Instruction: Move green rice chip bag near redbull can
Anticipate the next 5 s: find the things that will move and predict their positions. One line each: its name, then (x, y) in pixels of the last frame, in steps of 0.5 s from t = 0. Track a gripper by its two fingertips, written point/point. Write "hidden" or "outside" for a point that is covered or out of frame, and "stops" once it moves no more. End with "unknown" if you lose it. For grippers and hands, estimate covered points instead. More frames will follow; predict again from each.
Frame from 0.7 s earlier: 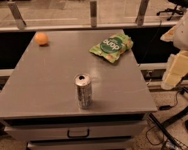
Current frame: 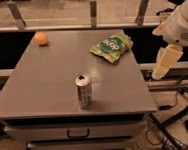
green rice chip bag: (112, 47) (112, 47) (112, 47) (112, 47) (112, 47) (112, 47) (113, 47) (113, 48) (113, 52) (113, 57) (109, 65)
robot gripper: (156, 78)/(153, 33) (145, 72)/(142, 32) (134, 66)/(131, 31) (126, 61)/(121, 31) (124, 59)/(117, 31) (122, 57)/(114, 34) (120, 54)/(113, 39) (118, 52)/(114, 42) (119, 53)/(115, 45) (118, 56)/(115, 48) (116, 63)/(112, 55)

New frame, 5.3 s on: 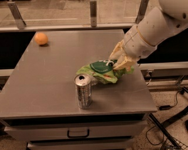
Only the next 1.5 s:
green rice chip bag: (106, 70) (106, 74) (106, 77) (106, 79)
robot gripper: (114, 69)/(110, 59) (113, 75)/(108, 61) (113, 81)/(106, 63) (112, 86)/(104, 64)

